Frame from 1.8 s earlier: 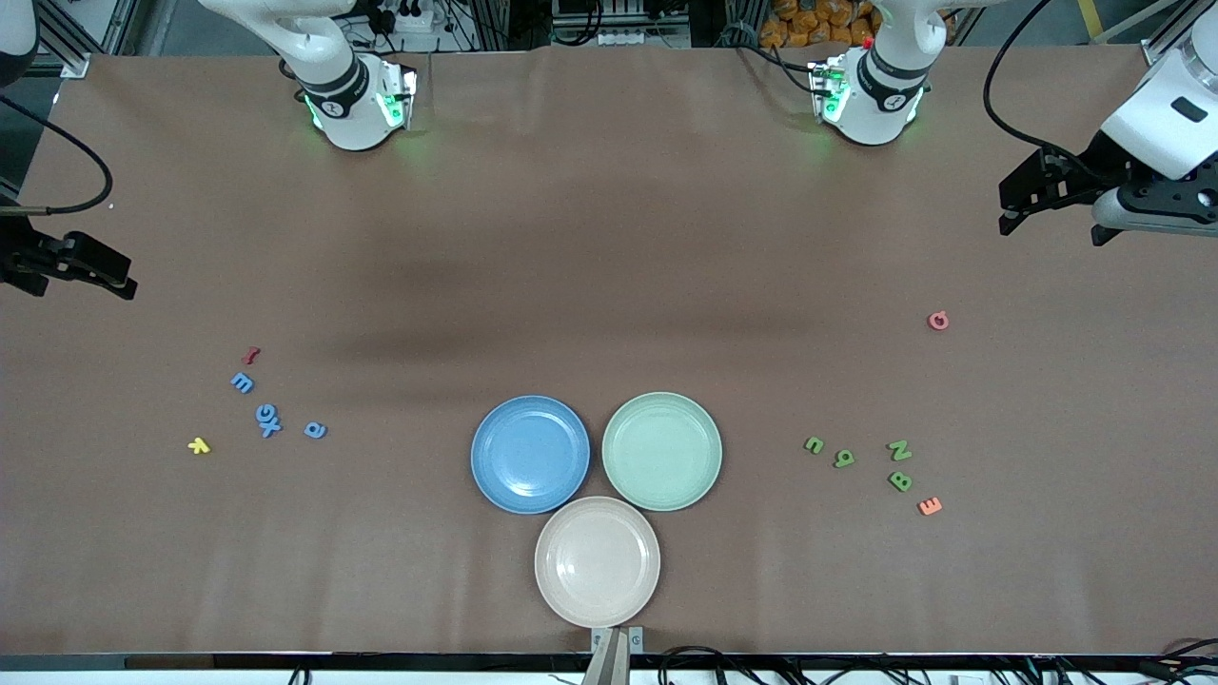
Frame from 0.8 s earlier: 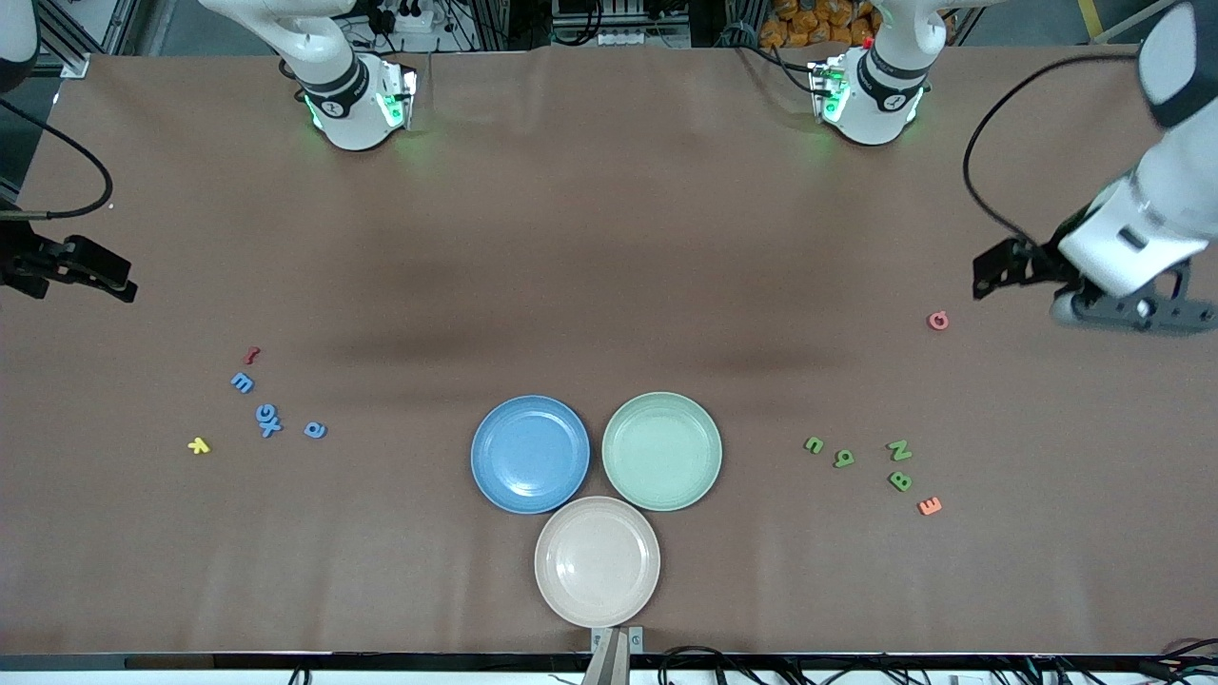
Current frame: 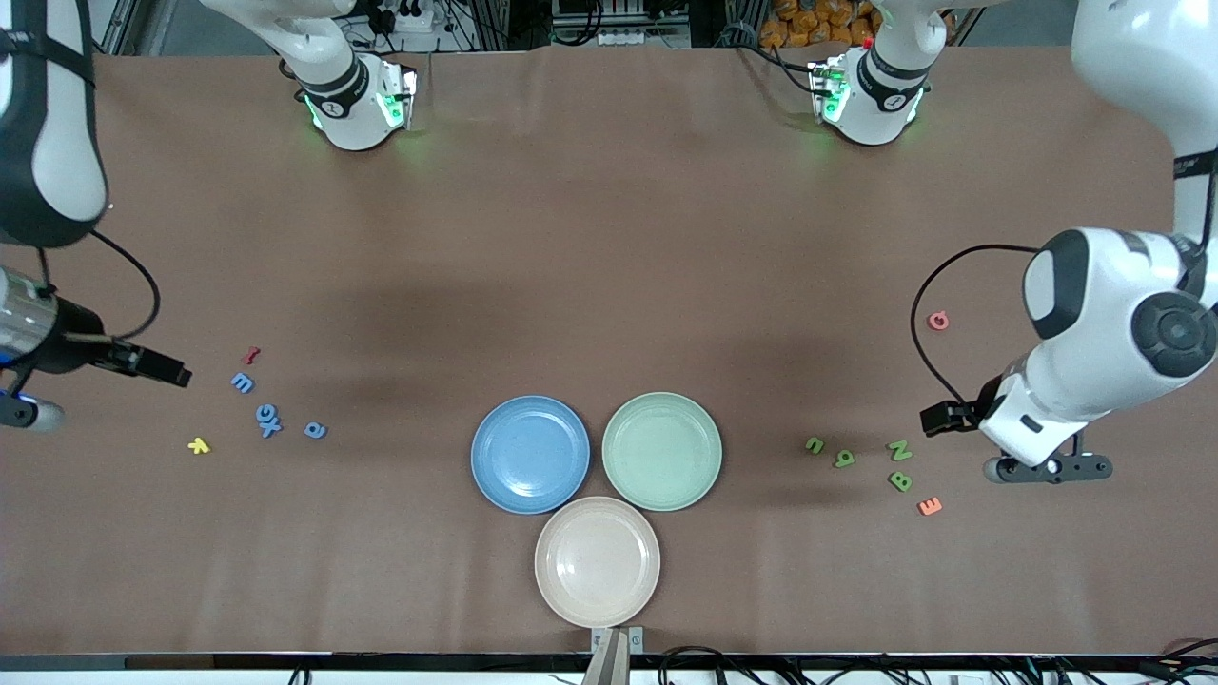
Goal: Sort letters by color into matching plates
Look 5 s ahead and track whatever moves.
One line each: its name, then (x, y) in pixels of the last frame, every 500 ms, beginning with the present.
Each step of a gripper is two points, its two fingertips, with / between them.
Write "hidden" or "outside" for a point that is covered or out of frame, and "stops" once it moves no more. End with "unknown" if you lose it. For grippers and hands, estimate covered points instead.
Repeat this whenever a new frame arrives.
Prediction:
robot's left gripper: (929, 432)/(991, 429) (895, 443)/(952, 429) (876, 444)/(932, 427) (864, 450)/(905, 414) (869, 468)/(882, 416) (883, 491)/(874, 436) (863, 484)/(854, 431) (857, 486)/(846, 433) (858, 490)/(845, 439) (855, 491)/(843, 441) (855, 484)/(846, 456)
robot's right gripper: (127, 365)/(187, 380) (216, 391)/(254, 428) (280, 418)/(305, 459) (297, 414)/(320, 453) (300, 412)/(322, 448) (309, 422)/(319, 438) (311, 423)/(322, 436) (322, 438)/(339, 443) (366, 450)/(387, 449) (443, 447)/(464, 440) (490, 449)/(511, 440)

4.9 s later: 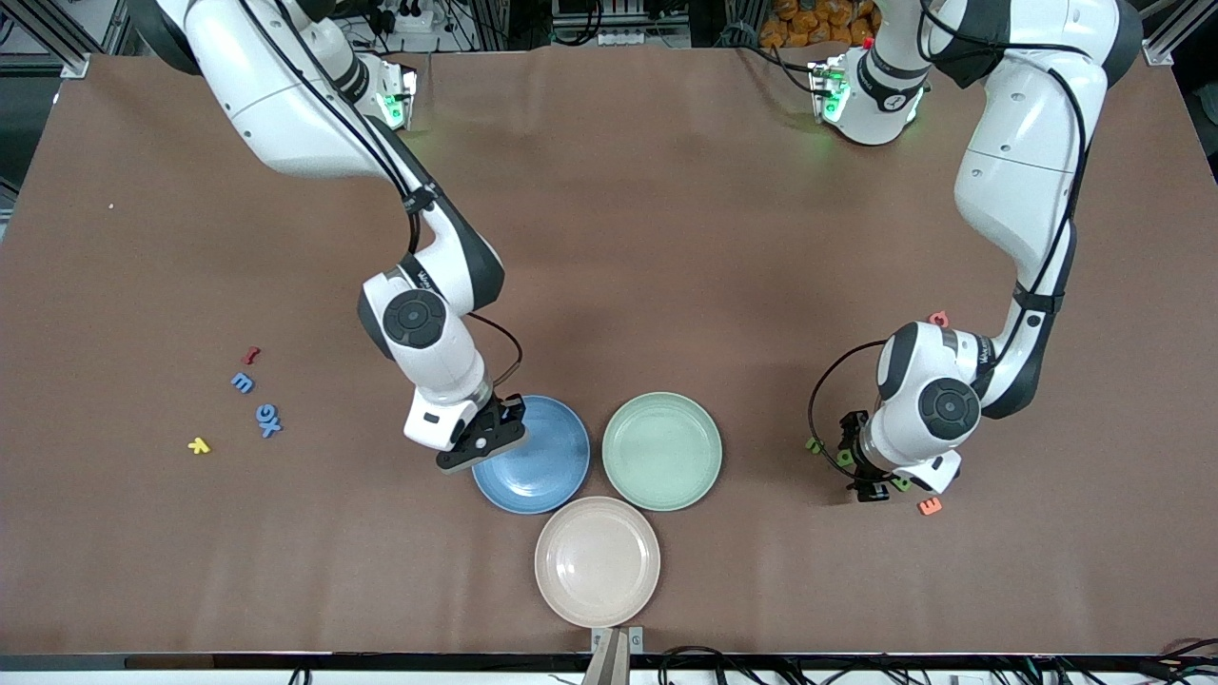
green letter P: (843, 459) (840, 467) (836, 475) (821, 479) (760, 466) (705, 445) (680, 433) (647, 438) stops
robot's left gripper: (853, 487)/(843, 447) (855, 480)/(850, 465) (852, 483)/(847, 468) (839, 489)/(834, 473) (764, 475)/(762, 458) (710, 455)/(710, 438) (690, 443)/(692, 420) (683, 444)/(691, 391) (734, 455)/(739, 401) (784, 461)/(795, 409) (807, 452)/(836, 408)
robot's right gripper: (485, 448)/(504, 440) (470, 457)/(517, 440) (387, 466)/(441, 442) (274, 454)/(329, 428) (215, 436)/(268, 412) (226, 422)/(274, 398) (243, 422)/(289, 399) (253, 423)/(290, 404) (261, 425)/(289, 411) stops

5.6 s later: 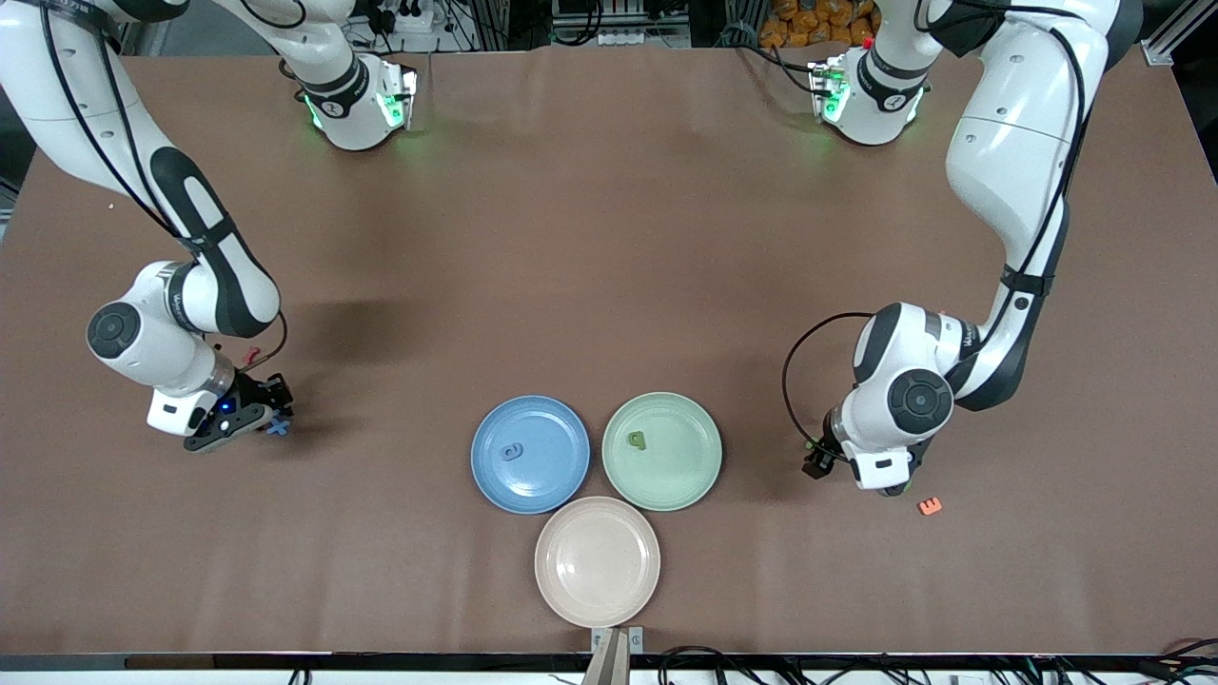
robot's left gripper: (811, 460)/(837, 416) (798, 467)/(820, 424) (798, 468)/(820, 425) (799, 467)/(819, 428) (808, 457)/(814, 444) (804, 464)/(809, 451) (783, 466)/(790, 453) (755, 461)/(763, 448) (707, 446)/(715, 433) (701, 453)/(712, 428) (727, 476)/(746, 429)
robot's right gripper: (261, 425)/(288, 411) (258, 422)/(285, 408) (261, 419)/(285, 407) (265, 416)/(282, 407) (258, 415)/(276, 407) (306, 423)/(325, 420) (367, 433)/(386, 433) (462, 427)/(481, 428) (487, 436)/(509, 436) (436, 444)/(487, 439) (322, 443)/(373, 434)

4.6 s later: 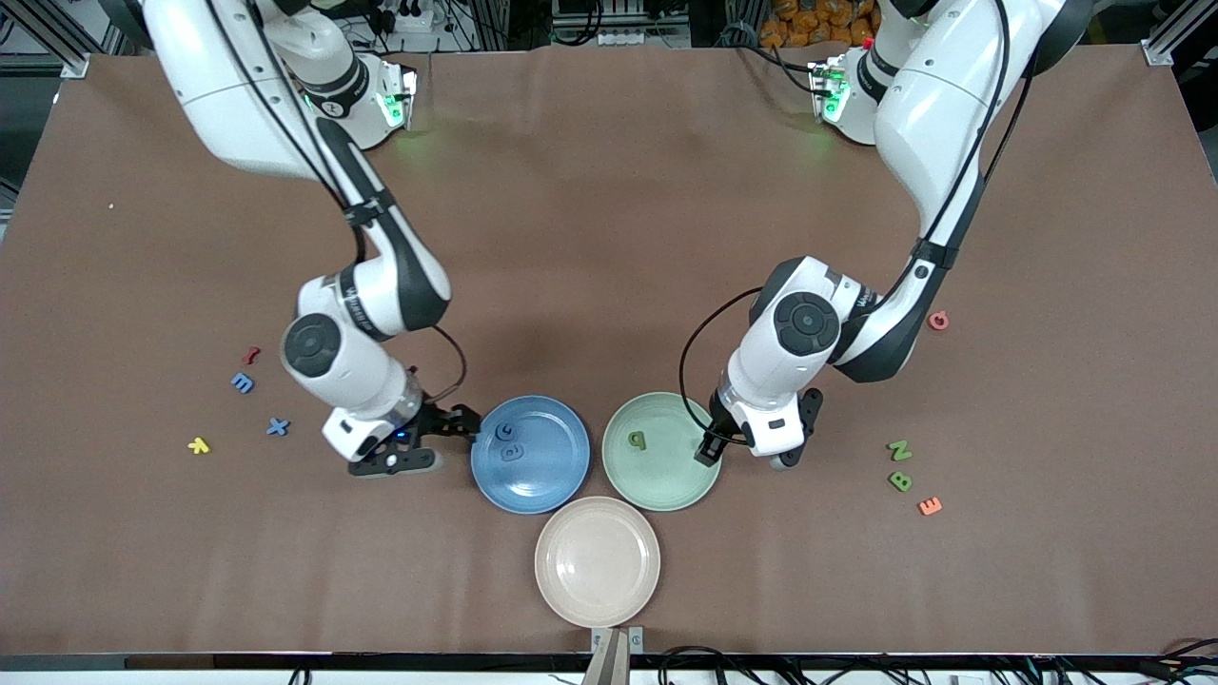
robot's left gripper: (701, 455)/(715, 426) (735, 479)/(754, 432) (790, 493)/(813, 447) (856, 499)/(882, 455) (890, 494)/(921, 455) (894, 488)/(926, 452) (894, 489)/(926, 453) (890, 490)/(922, 454) (891, 488)/(911, 464) (896, 485)/(905, 474) (890, 494)/(899, 482)
robot's right gripper: (423, 444)/(474, 437) (307, 442)/(358, 435) (246, 432)/(295, 434) (237, 431)/(284, 436) (248, 431)/(293, 437) (253, 427)/(297, 433) (260, 429)/(290, 433) (266, 431)/(287, 434) (270, 431)/(287, 433) (283, 434)/(301, 435) (312, 443)/(331, 443)

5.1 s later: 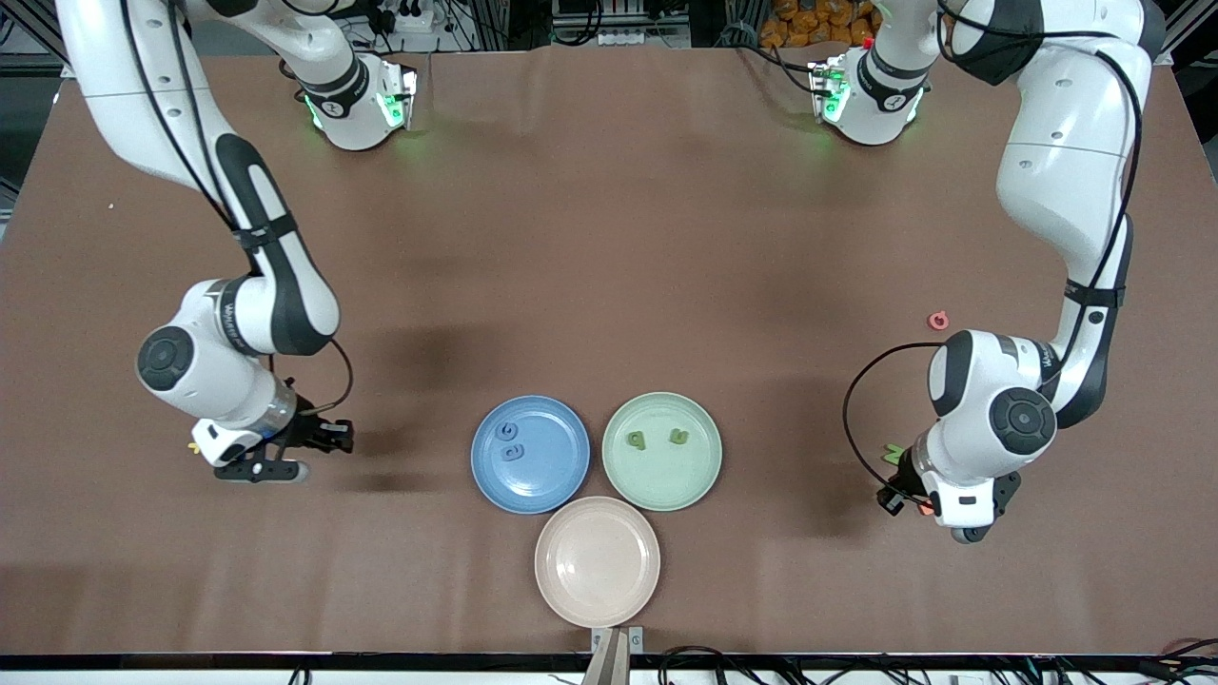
robot's left gripper: (883, 496)/(892, 485) (797, 481)/(807, 470) (691, 434)/(702, 424) (643, 413)/(654, 403) (621, 406)/(632, 397) (627, 408)/(639, 399) (640, 421)/(662, 407) (688, 441)/(731, 415) (791, 471)/(836, 442) (842, 470)/(885, 441) (865, 463)/(917, 449)
robot's right gripper: (331, 447)/(350, 447) (400, 451)/(419, 448) (442, 452)/(461, 448) (490, 454)/(509, 448) (490, 456)/(529, 443) (459, 468)/(510, 451) (384, 471)/(436, 460) (288, 457)/(341, 452) (215, 425)/(266, 428) (201, 413)/(251, 406) (203, 407)/(249, 387)

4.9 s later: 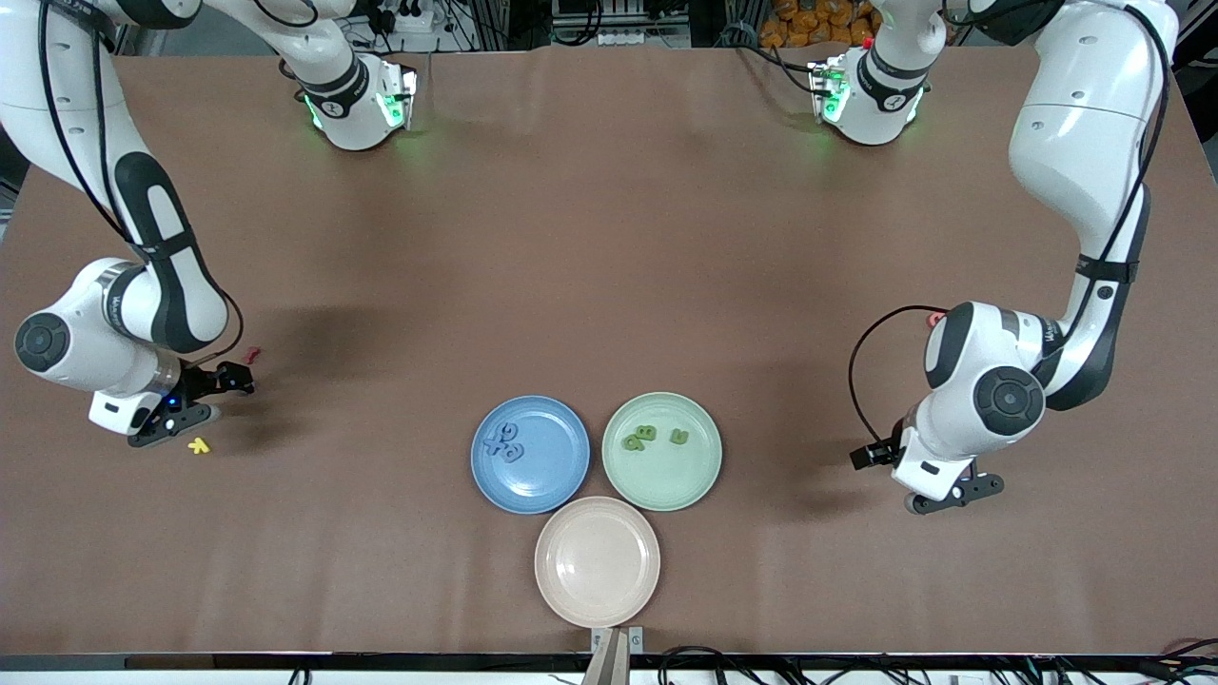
blue letter E: hidden (242, 382) (243, 382) (244, 383) (246, 384) (246, 385) (244, 392) (271, 409) (316, 424) hidden hidden
robot's left gripper: (863, 462)/(914, 447) (883, 463)/(938, 461) (878, 453)/(932, 460) (879, 449)/(932, 457) (887, 447)/(940, 458) (887, 442)/(938, 459) (881, 438)/(930, 459) (873, 440)/(921, 461) (873, 444)/(917, 463) (883, 456)/(902, 461) (876, 458)/(895, 462)
robot's right gripper: (202, 408)/(249, 389) (215, 399)/(260, 378) (218, 391)/(262, 371) (223, 391)/(256, 375) (230, 389)/(251, 379) (236, 388)/(249, 382) (233, 399)/(247, 393) (265, 411)/(280, 407) (323, 427)/(338, 426) (401, 434)/(415, 435) (459, 436)/(473, 438)

